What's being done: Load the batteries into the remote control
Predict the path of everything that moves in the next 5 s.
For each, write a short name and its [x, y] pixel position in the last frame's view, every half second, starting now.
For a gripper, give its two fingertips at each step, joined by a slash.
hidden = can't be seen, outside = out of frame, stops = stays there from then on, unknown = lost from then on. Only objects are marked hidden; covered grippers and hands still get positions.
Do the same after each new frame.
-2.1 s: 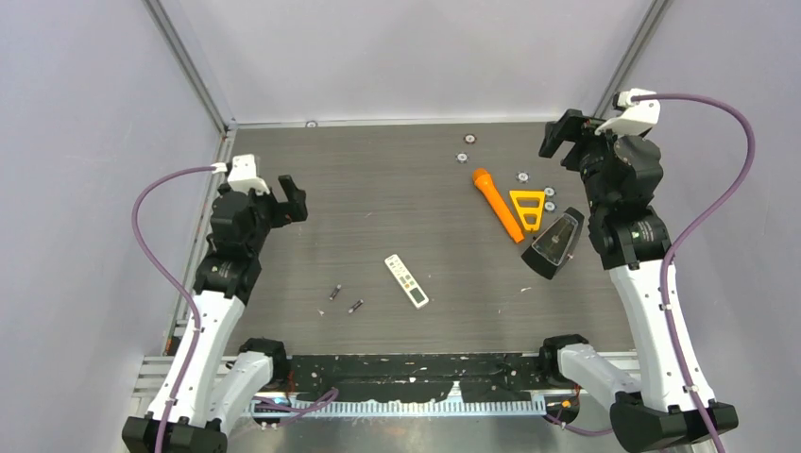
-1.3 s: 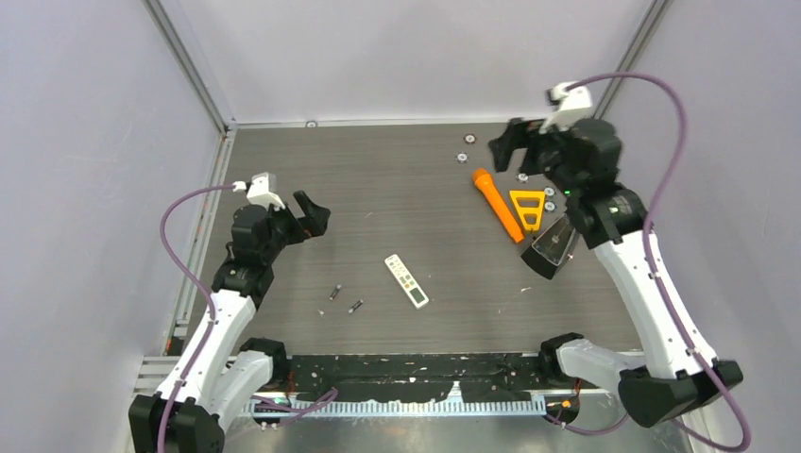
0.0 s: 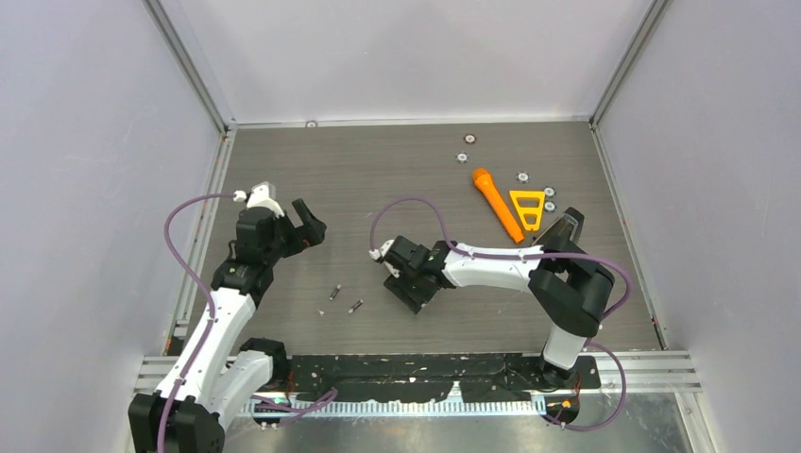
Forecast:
white remote control: [407, 280] [401, 278] [387, 255] [390, 271] [393, 270] [395, 268] [395, 256] [394, 244] [393, 209] [393, 171] [388, 168]
robot's left gripper: [291, 236]/[323, 224] [303, 220]/[336, 221] [336, 198]/[357, 220] [368, 222]/[366, 255] [387, 245]/[382, 273] [387, 264]/[383, 283] [388, 267]/[385, 279] [388, 257]/[388, 269] [388, 213]/[392, 219] [383, 189]/[382, 187] [382, 186]/[379, 185]
robot's right gripper: [413, 306]/[425, 291] [418, 299]/[427, 288] [406, 277]/[414, 265] [414, 292]/[419, 278] [420, 295]/[423, 281] [425, 295]/[427, 280] [425, 295]/[428, 280] [415, 287]/[428, 253] [420, 190]/[449, 173] [407, 160]/[434, 154] [393, 149]/[409, 144]

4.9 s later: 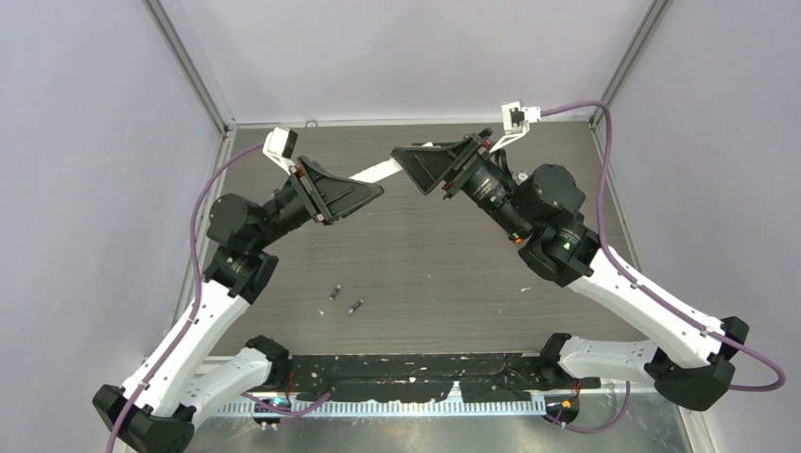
white remote control: [389, 168] [382, 174] [386, 199] [392, 225] [388, 229] [387, 225] [383, 201] [378, 189] stops
robot's left gripper: [382, 186]/[379, 185] [377, 192]/[375, 194] [365, 202]/[382, 220] [379, 203]/[388, 234] [396, 217]/[394, 235] [396, 220]/[394, 229] [391, 193]/[393, 201] [386, 183]/[387, 194] [386, 175]/[387, 197] [372, 164]/[389, 179] [371, 191]/[388, 193]
robot's right gripper: [394, 149]/[413, 144] [391, 146]/[400, 144] [394, 158]/[403, 156] [383, 203]/[390, 193] [375, 209]/[380, 197] [372, 207]/[383, 182] [394, 224]/[406, 190] [370, 235]/[379, 209] [366, 228]/[370, 215] [382, 223]/[393, 208] [395, 217]/[409, 203]

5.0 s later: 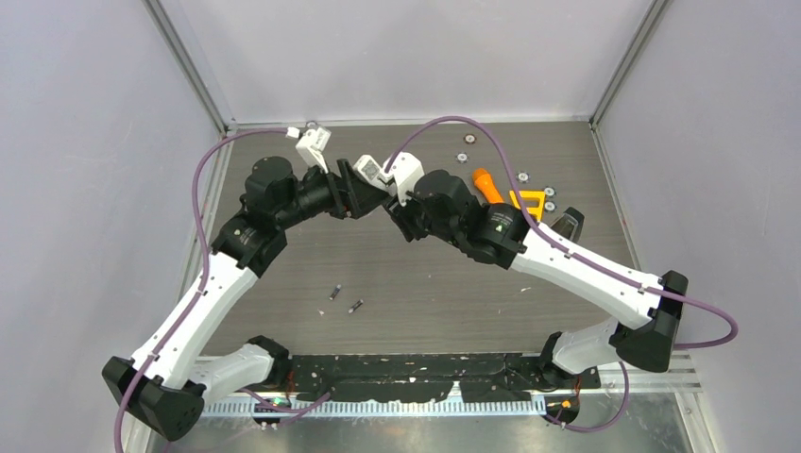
white remote control: [379, 183] [377, 183] [373, 182] [356, 178] [354, 178] [351, 181] stops
robot's left gripper: [371, 190]/[388, 193] [374, 188]/[386, 187] [377, 184]/[382, 184] [351, 173]/[355, 171] [349, 173]/[350, 171] [346, 175]/[346, 173] [342, 175]/[342, 172] [341, 173]/[341, 170] [342, 174]/[341, 171] stops
robot's right gripper: [395, 217]/[408, 203] [394, 221]/[407, 207] [388, 225]/[407, 204] [396, 189]/[422, 179] [373, 178]/[384, 186] [366, 179]/[374, 188] [364, 179]/[370, 186] [359, 178]/[366, 185] [361, 179]/[363, 182] stops

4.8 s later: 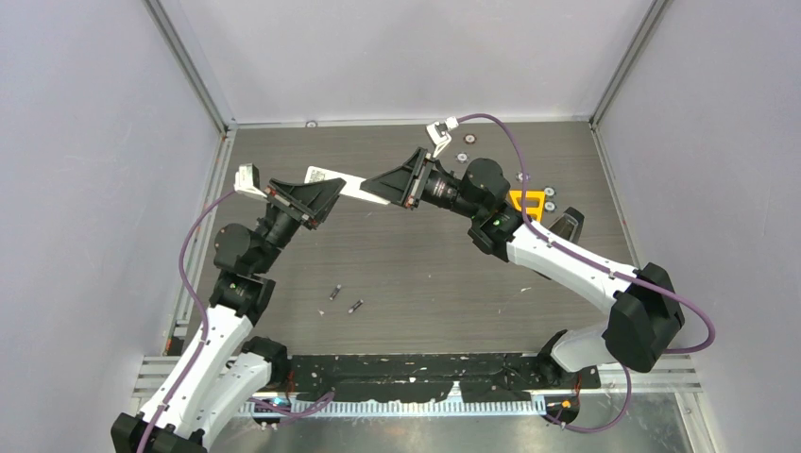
white remote control: [349, 185] [343, 180] [345, 183] [349, 188] [354, 191] [340, 199] [329, 206] [331, 207] [331, 210] [317, 207] [280, 201]
white battery cover: [373, 193] [377, 188] [380, 193] hidden hidden hidden [413, 234] [428, 250] [431, 249] [431, 249] hidden
robot's left gripper: [341, 180]/[340, 177] [336, 176]/[335, 173] [337, 178]/[338, 176] [334, 179]/[337, 178] [338, 183]/[343, 181] [336, 193]/[341, 191] [324, 201]/[331, 200] [328, 203]/[334, 204] [327, 205]/[334, 208] [323, 203]/[330, 207] [266, 193]/[275, 194]
robot's right gripper: [362, 185]/[364, 187] [367, 183]/[372, 188] [370, 184]/[378, 192] [370, 188]/[376, 195] [371, 196]/[377, 204] [376, 213]/[376, 213] [410, 233]/[412, 233] [424, 244]/[446, 243] [397, 249]/[416, 244] [365, 263]/[380, 253] [340, 289]/[353, 277]

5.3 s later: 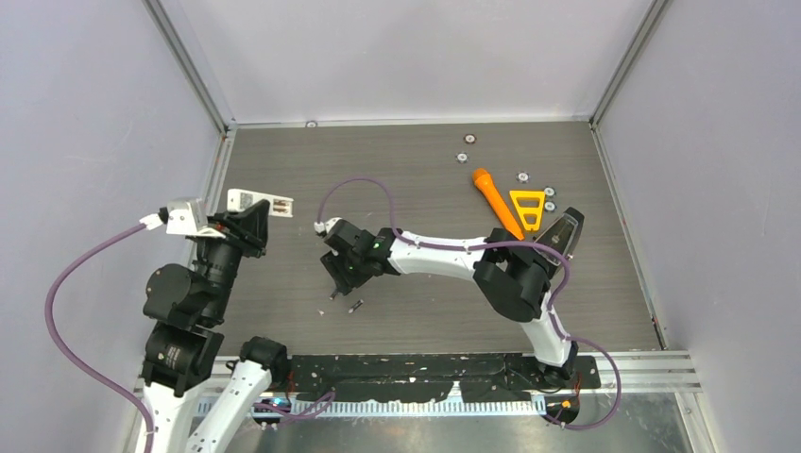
white remote control: [260, 203] [257, 210] [261, 210] [266, 210] [267, 210] [268, 210] [277, 211] [293, 212] [322, 215] [362, 220] [374, 212]
small black battery: [355, 305] [355, 305] hidden hidden [377, 316] [381, 315] hidden hidden hidden [416, 216] [400, 203]
robot's left gripper: [257, 197]/[266, 197] [254, 205]/[263, 204] [263, 208]/[272, 208] [262, 205]/[271, 205] [265, 204]/[273, 204] [265, 204]/[274, 204] [267, 204]/[276, 204] [274, 205]/[282, 205] [329, 210]/[335, 214] [361, 212]/[363, 218] [374, 205]/[375, 207]
robot's right gripper: [341, 289]/[356, 277] [343, 283]/[358, 275] [355, 310]/[365, 291] [352, 319]/[355, 303] [357, 301]/[358, 296] [366, 311]/[374, 292] [375, 315]/[384, 300] [385, 312]/[386, 310] [415, 253]/[417, 252] [421, 218]/[423, 217] [396, 205]/[398, 203]

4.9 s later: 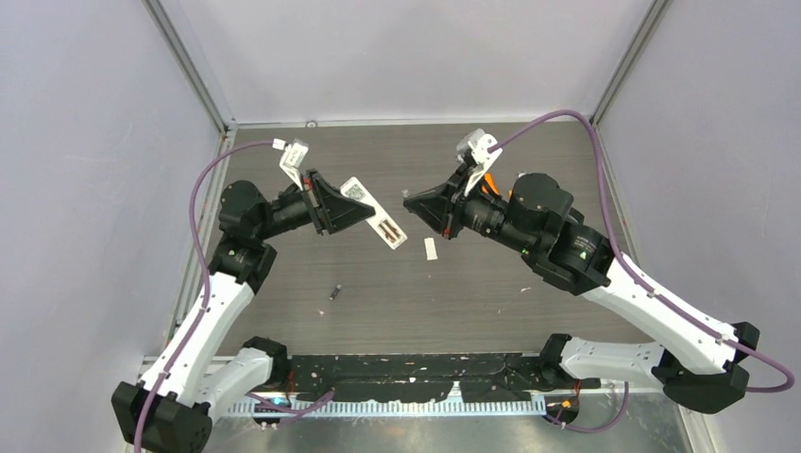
white remote control: [373, 213] [377, 209] [377, 208] [377, 208] [377, 208] [375, 205] [374, 201] [373, 202] [368, 199] stops
small black battery: [405, 198] [382, 221] [388, 222] [390, 222] [391, 222] [392, 220] [392, 216] [393, 216] [388, 212] stops
robot's left gripper: [372, 205]/[374, 207] [377, 200]/[378, 201] [377, 200]/[378, 200] [377, 199]/[377, 199] [376, 199]/[377, 198] [376, 198]/[376, 197] [375, 196]/[375, 195] [374, 195]/[374, 194] [365, 189]/[365, 189] stops
robot's right gripper: [406, 200]/[408, 198] [382, 219]/[384, 216] [386, 215]/[388, 213] [388, 219]/[390, 216] [389, 220]/[391, 217] [389, 223]/[394, 216] [384, 227]/[395, 213] [386, 223]/[415, 196] [380, 203]/[405, 203] [368, 198]/[385, 204] [369, 200]/[380, 206]

